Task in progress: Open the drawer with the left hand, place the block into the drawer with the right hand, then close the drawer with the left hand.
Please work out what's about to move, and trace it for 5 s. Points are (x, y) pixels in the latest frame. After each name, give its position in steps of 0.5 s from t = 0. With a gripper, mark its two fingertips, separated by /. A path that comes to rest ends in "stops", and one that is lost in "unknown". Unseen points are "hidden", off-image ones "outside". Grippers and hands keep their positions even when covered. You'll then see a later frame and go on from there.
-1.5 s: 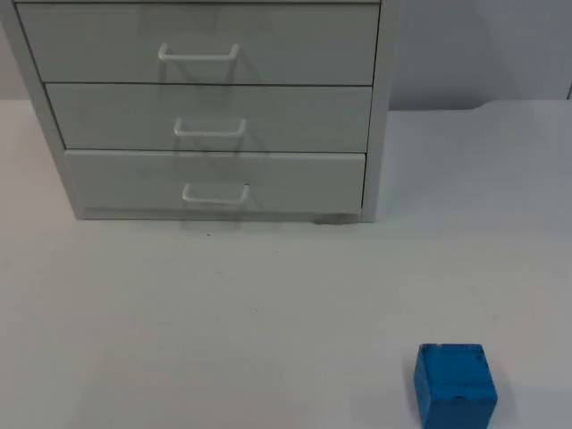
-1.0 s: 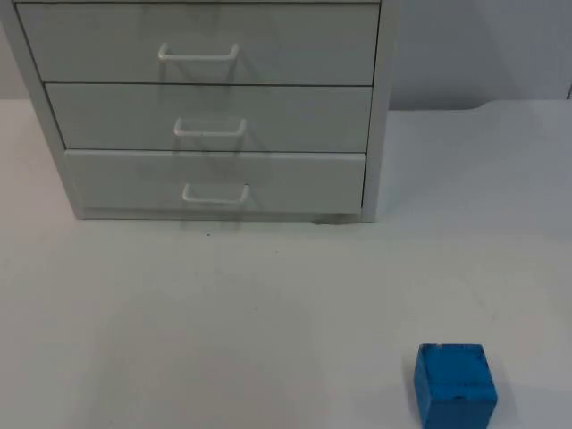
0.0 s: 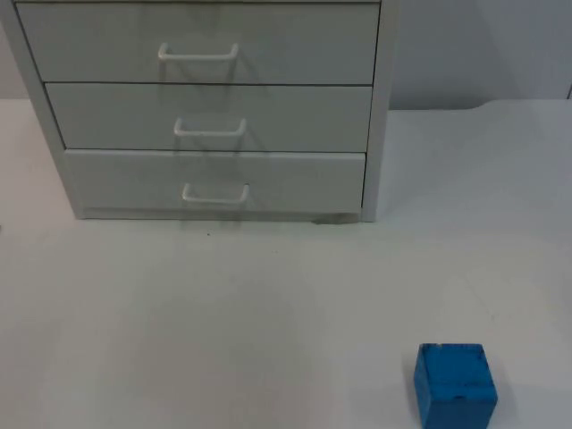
grey drawer with white handle: (217, 182) (217, 182) (217, 182) (217, 183) (216, 185) (215, 188) (212, 200) (200, 242) (199, 247) (205, 235) (205, 235)
robot's left gripper: outside (33, 192)/(47, 285) (154, 181)/(144, 261) (181, 203)/(170, 268) (215, 193)/(204, 251) (215, 207)/(205, 255) (208, 250)/(208, 254) (183, 353)/(182, 357) (184, 339)/(169, 397) (188, 283)/(181, 355) (166, 210)/(217, 268)

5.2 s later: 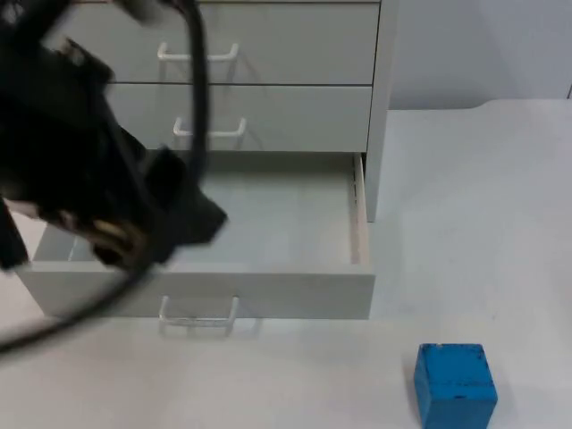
blue cube block: (455, 387) (455, 387) (455, 387) (455, 387) (455, 387) (455, 387) (463, 304) (470, 191) (420, 163) (339, 180) (286, 193)
robot's left gripper: (138, 173)/(198, 227) outside outside outside outside outside outside outside outside outside outside
robot's right gripper: outside outside outside outside (527, 401)/(549, 299) (463, 420)/(463, 324) (472, 390)/(470, 339) (481, 192)/(514, 153) (422, 158)/(465, 133) (317, 195)/(365, 185) (260, 193)/(304, 188)

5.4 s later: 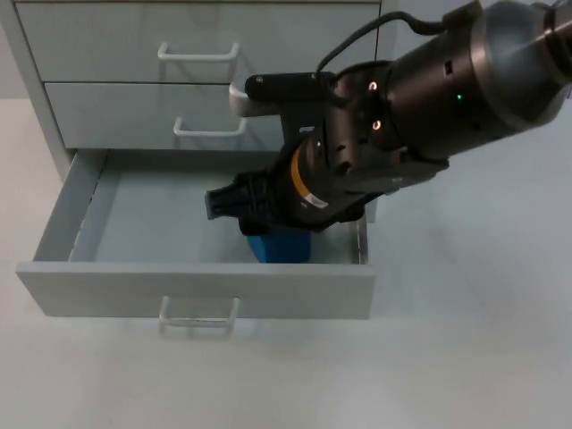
robot's left gripper: outside outside outside outside outside outside outside outside outside (37, 103)/(37, 103) (120, 226)/(120, 226)
robot's right gripper: (255, 216)/(305, 211) (252, 136)/(312, 131) (397, 204)/(462, 187) (473, 190)/(537, 175) outside outside outside outside stops

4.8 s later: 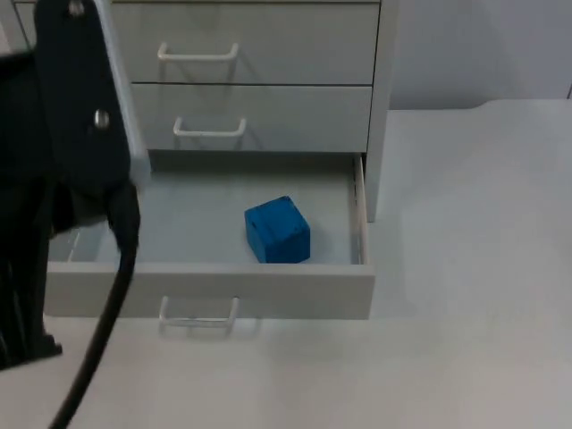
blue cube block: (278, 231) (278, 231) (278, 231) (278, 231) (282, 219) (289, 199) (295, 179) (299, 167) (301, 148) hidden hidden
grey drawer with white handle: (205, 235) (205, 235) (205, 235) (205, 235) (211, 227) (220, 214) (230, 201) (233, 191) (236, 178) (237, 175) (238, 173)
grey metal cabinet: (208, 108) (208, 108) (208, 108) (208, 108) (213, 107) (220, 105) (227, 103) stops
robot's left gripper: (85, 201)/(85, 201) (150, 279)/(150, 279) (153, 294)/(153, 294) (170, 305)/(170, 305) (175, 309)/(175, 309) (214, 299)/(214, 299) (254, 267)/(254, 267) (220, 209)/(220, 209) (197, 170)/(197, 170) (184, 163)/(184, 163) (182, 221)/(182, 221)

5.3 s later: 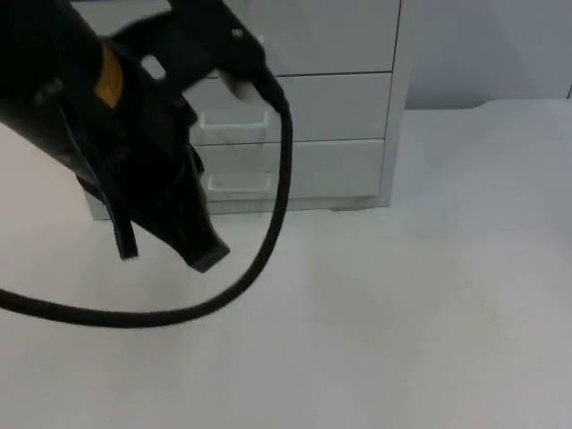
robot's left gripper: (187, 206)/(187, 206) (168, 116)/(168, 116) (63, 38)/(63, 38) outside outside outside outside outside outside stops

